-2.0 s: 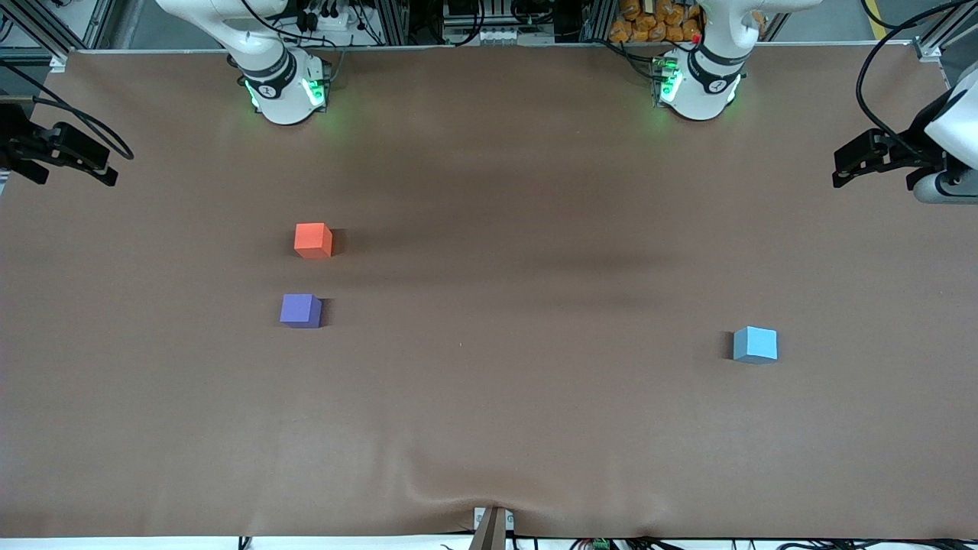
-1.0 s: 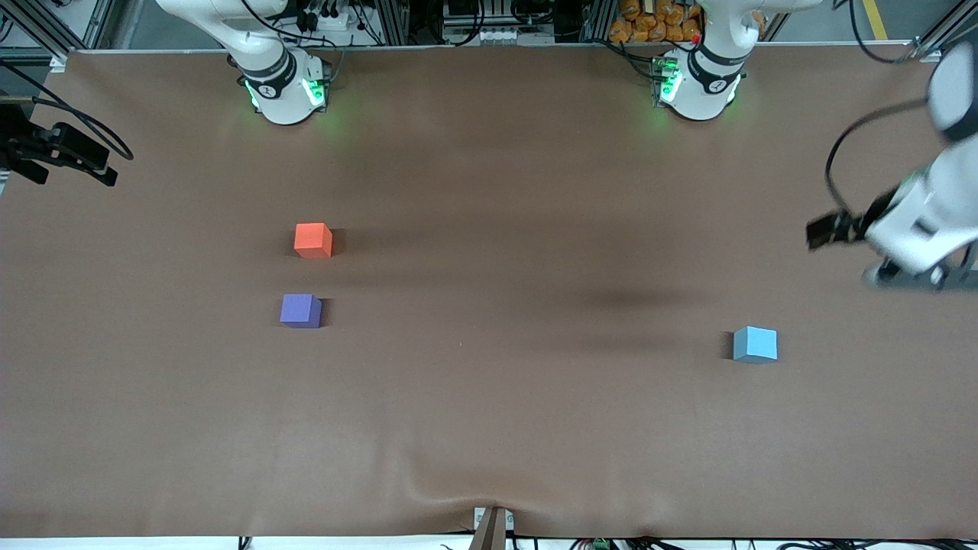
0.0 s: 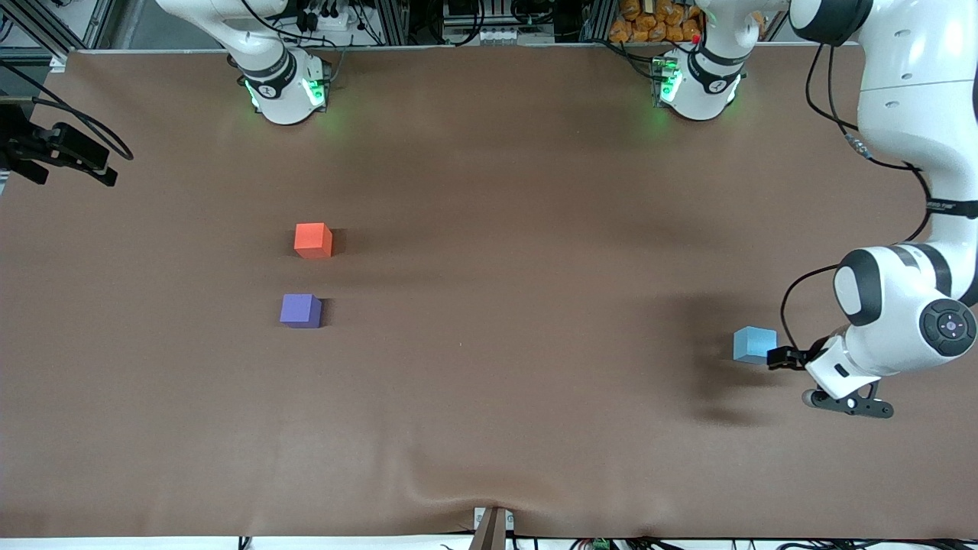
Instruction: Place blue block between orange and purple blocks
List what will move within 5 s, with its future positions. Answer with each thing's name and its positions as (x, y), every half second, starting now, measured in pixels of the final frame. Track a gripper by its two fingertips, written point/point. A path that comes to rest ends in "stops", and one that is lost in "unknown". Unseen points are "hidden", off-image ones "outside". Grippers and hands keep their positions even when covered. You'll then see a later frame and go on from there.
light blue block: (755, 344) (755, 344) (755, 344) (752, 344) (730, 347) hidden (477, 241) (460, 234) stops
robot's left gripper: (772, 367)/(817, 374) (739, 353)/(780, 350) (742, 343)/(785, 343) (742, 342)/(771, 343) (705, 338)/(731, 339) (565, 281)/(591, 280) (465, 238)/(488, 239) (438, 230)/(477, 233) (491, 277)/(537, 274) (636, 288)/(688, 283) (725, 242)/(777, 234)
robot's right gripper: (48, 178)/(112, 180) (48, 178)/(112, 180) (48, 178)/(112, 180) (48, 178)/(112, 180) (48, 178)/(112, 180) (48, 178)/(113, 180) (49, 178)/(113, 180) (49, 178)/(113, 180) (55, 183)/(118, 185) (128, 214)/(187, 209) (279, 232)/(331, 218)

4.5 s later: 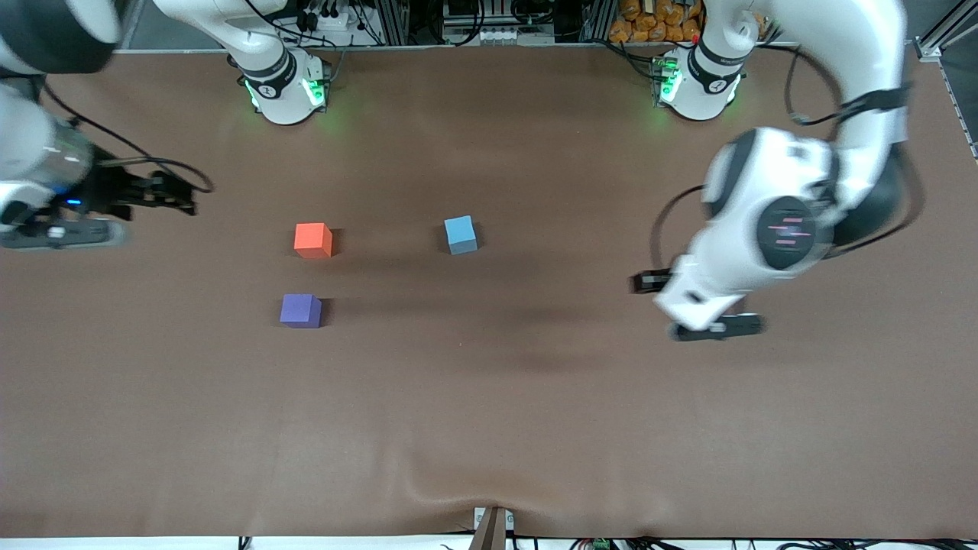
light blue block: (460, 234) (460, 234) (460, 234) (460, 234) hidden hidden hidden hidden (405, 268) (350, 272) (321, 267)
robot's left gripper: (643, 288)/(694, 282) (728, 240)/(780, 233) (816, 222)/(874, 221) (810, 192)/(875, 195) (807, 182)/(872, 185) (808, 180)/(874, 183) (815, 178)/(882, 181) stops
robot's right gripper: (132, 214)/(191, 209) (285, 232)/(337, 219) (388, 237)/(435, 228) (431, 232)/(473, 228) (437, 233)/(477, 229) (442, 230)/(481, 228) (452, 232)/(476, 231) (450, 242)/(472, 241) (384, 262)/(408, 261) (325, 264)/(350, 263) (305, 259)/(328, 258)

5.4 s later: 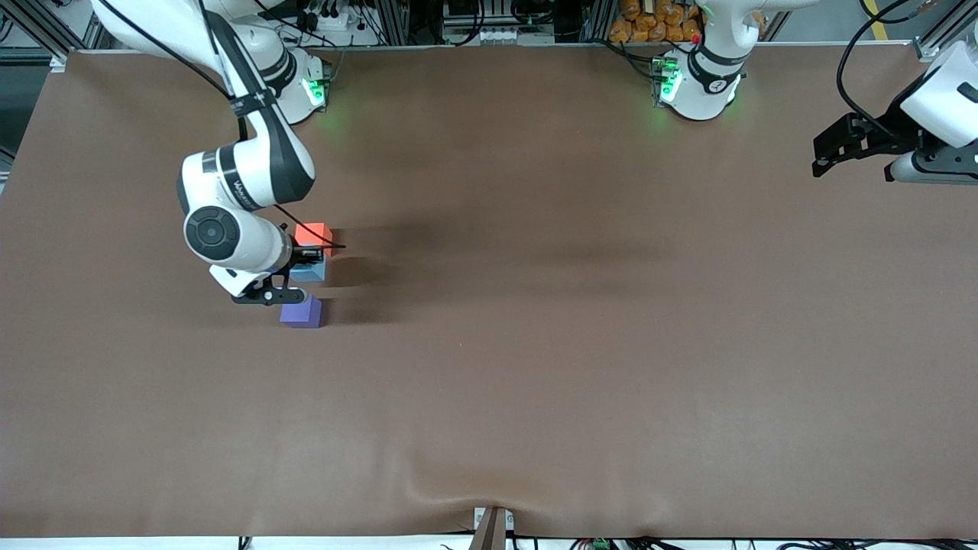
robot's right gripper: (289, 259)/(311, 259) (281, 263)/(303, 264) (288, 270)/(309, 270) (290, 271)/(311, 271) (290, 273)/(312, 273) (263, 267)/(306, 269) (154, 260)/(210, 265) (46, 216)/(114, 224) (36, 188)/(107, 191) (30, 187)/(101, 185) (32, 180)/(101, 177)

